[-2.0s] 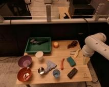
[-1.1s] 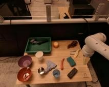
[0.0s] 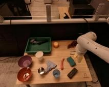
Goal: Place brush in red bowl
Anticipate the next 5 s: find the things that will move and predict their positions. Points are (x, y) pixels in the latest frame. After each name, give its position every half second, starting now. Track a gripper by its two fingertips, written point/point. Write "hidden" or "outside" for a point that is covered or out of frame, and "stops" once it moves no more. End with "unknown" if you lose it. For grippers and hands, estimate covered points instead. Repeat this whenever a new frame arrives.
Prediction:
robot's right gripper: (78, 61)/(75, 49) (74, 60)/(71, 48) (71, 59)/(68, 48) (69, 58)/(66, 47) (66, 57)/(64, 47) (64, 57)/(62, 46) (63, 56)/(61, 46) (63, 55)/(61, 45) (63, 54)/(61, 44) stops

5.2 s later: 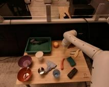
robot's right gripper: (63, 52)/(61, 43) (58, 47)/(55, 38) (52, 44)/(49, 35) (46, 43)/(43, 33) (43, 43)/(40, 33) (40, 44)/(37, 35) (39, 45)/(36, 36) (41, 45)/(37, 37) (42, 45)/(38, 37) stops

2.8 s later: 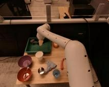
robot's right gripper: (39, 45)/(36, 36) (40, 45)/(37, 36) (41, 45)/(38, 37) (42, 46)/(38, 37) (42, 46)/(39, 37) (42, 46)/(39, 38) (42, 46)/(38, 38) (41, 46)/(37, 38) (41, 47)/(37, 39) (41, 47)/(37, 39) (41, 47)/(37, 40)

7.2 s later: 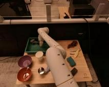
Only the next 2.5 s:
robot's right gripper: (40, 46)/(38, 40) (40, 46)/(38, 40) (39, 44)/(39, 42) (39, 44)/(39, 42) (39, 42)/(39, 41) (39, 41)/(38, 40)

